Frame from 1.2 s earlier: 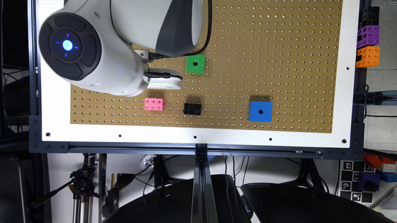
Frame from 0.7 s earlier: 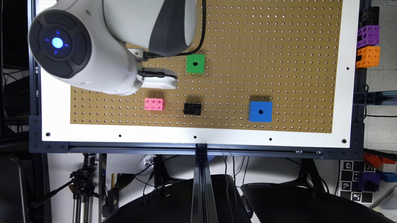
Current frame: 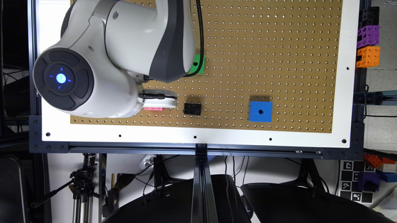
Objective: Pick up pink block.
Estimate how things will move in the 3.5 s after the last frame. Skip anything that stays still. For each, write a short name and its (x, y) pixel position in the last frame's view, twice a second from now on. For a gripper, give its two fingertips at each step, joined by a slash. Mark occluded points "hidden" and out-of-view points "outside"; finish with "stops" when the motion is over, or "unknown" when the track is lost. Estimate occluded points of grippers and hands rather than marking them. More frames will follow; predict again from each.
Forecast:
robot gripper: (125, 98)/(161, 100) (133, 98)/(166, 100) (136, 100)/(167, 101) (139, 103)/(169, 104) (141, 105)/(169, 106) (141, 105)/(167, 106) (140, 105)/(165, 106) (140, 105)/(163, 106)

